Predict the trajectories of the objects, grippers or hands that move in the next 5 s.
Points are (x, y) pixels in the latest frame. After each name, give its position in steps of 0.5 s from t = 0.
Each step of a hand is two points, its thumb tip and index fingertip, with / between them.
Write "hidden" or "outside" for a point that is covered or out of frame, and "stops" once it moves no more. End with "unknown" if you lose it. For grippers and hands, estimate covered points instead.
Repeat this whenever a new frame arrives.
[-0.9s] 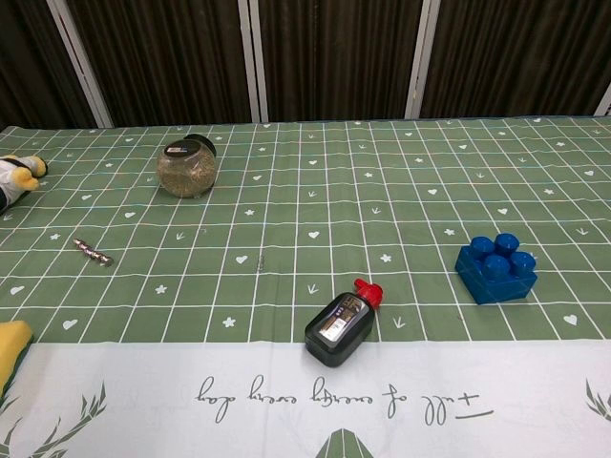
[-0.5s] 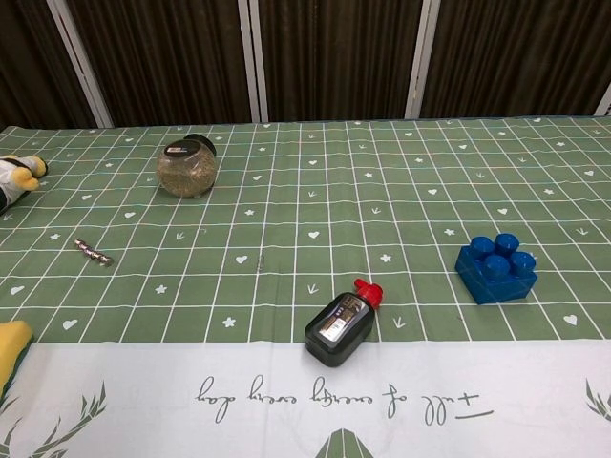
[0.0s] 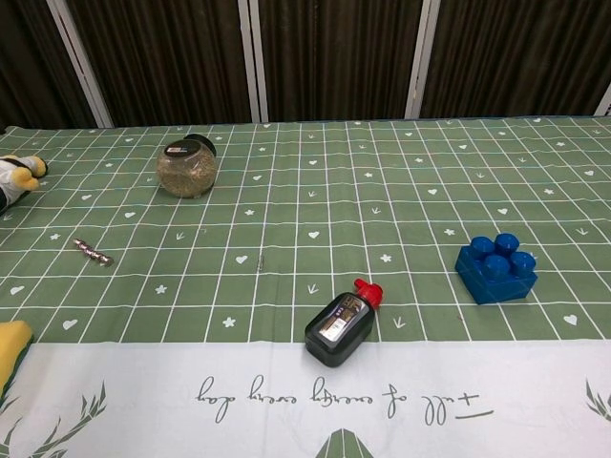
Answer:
small metal drill bit: (93, 252) (93, 252) (93, 252) (93, 252) (96, 251) (100, 240) (122, 208) (166, 188) (207, 203) (228, 216) (240, 223)
left robot hand: outside (32, 223)/(57, 205) (54, 233)/(73, 218) (73, 245)/(85, 233) (76, 246)/(84, 237) (80, 235)/(86, 228) (102, 198)/(109, 191) (152, 171)/(158, 165) (202, 183)/(209, 179) (221, 196)/(227, 192) (232, 203)/(239, 199)

